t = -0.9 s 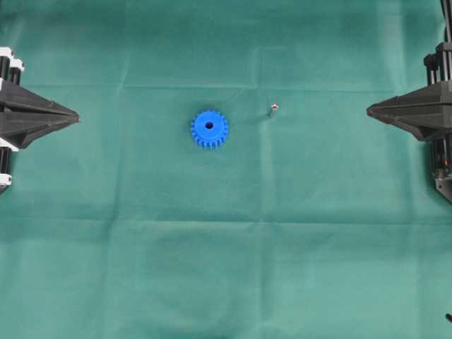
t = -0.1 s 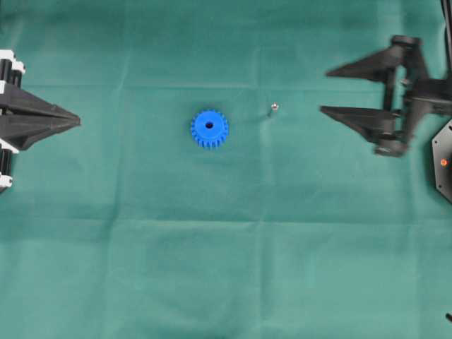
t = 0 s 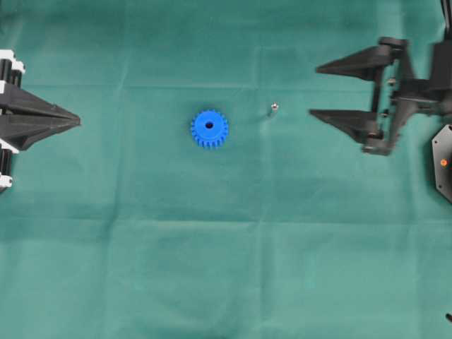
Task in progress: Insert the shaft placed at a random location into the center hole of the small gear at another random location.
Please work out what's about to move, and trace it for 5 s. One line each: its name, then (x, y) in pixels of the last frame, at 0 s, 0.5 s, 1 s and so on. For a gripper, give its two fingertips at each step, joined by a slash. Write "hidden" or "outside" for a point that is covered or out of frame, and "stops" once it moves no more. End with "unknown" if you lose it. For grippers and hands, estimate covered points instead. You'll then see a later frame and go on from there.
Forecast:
small metal shaft: (273, 110) (273, 110) (273, 110) (273, 108) (275, 103) (272, 101) (263, 103) (229, 109) (212, 111) (208, 113) (205, 118)
robot's right gripper: (306, 114)/(313, 67) (271, 117)/(279, 79) (265, 119)/(275, 85) (265, 107)/(267, 100) (265, 105)/(267, 100) (268, 98)/(270, 92) (260, 101)/(262, 95) (217, 108)/(219, 102) (201, 111)/(202, 105) (198, 114)/(199, 108) (195, 119)/(196, 113)

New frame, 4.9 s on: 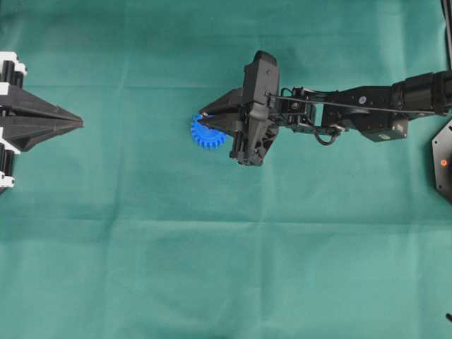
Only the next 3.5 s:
robot's right gripper: (195, 119)/(196, 113) (197, 117)/(199, 111) (198, 115)/(199, 109) (197, 120)/(199, 114) (199, 124)/(200, 118) (198, 124)/(199, 118) (196, 139)/(202, 105) (197, 127)/(204, 91)

